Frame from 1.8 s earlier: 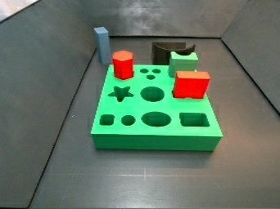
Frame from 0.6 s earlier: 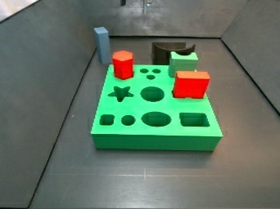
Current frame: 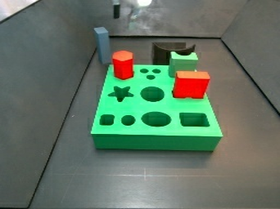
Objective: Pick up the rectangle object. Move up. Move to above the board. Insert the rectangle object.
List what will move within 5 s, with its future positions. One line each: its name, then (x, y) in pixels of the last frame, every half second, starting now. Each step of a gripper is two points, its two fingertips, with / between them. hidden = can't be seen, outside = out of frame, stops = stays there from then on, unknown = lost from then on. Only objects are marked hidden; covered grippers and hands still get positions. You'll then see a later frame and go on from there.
blue rectangular block: (103, 45) (103, 45) (103, 45) (103, 44) (103, 43) (104, 39) (104, 32) (104, 19) (105, 7) (105, 1) hidden
gripper: (132, 29)/(118, 20) (114, 35)/(105, 24) (106, 46)/(99, 35) (101, 47)/(98, 42) (102, 45)/(99, 41) (103, 45)/(100, 40) (101, 33)/(98, 28) (101, 21)/(98, 17) outside outside outside

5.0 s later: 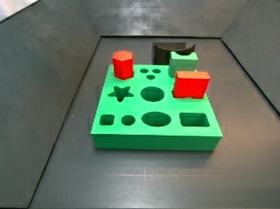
blue rectangular block: hidden hidden hidden hidden (135, 1) (154, 16) (170, 29) (183, 51) (199, 74) (211, 87) (211, 92)
gripper: outside outside outside outside outside (172, 2)/(143, 2) (185, 26)/(156, 26) (197, 55)/(170, 56) (214, 82)/(189, 83) (227, 92)/(204, 93) (224, 97)/(202, 98)

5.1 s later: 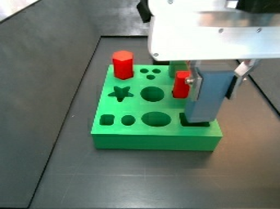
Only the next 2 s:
blue rectangular block: (209, 93) (203, 96) (204, 97) (203, 100) (202, 103)
gripper: (222, 97)/(200, 99) (216, 101)/(195, 101) (215, 102)/(193, 101) (217, 102)/(195, 103) (211, 115)/(191, 116)

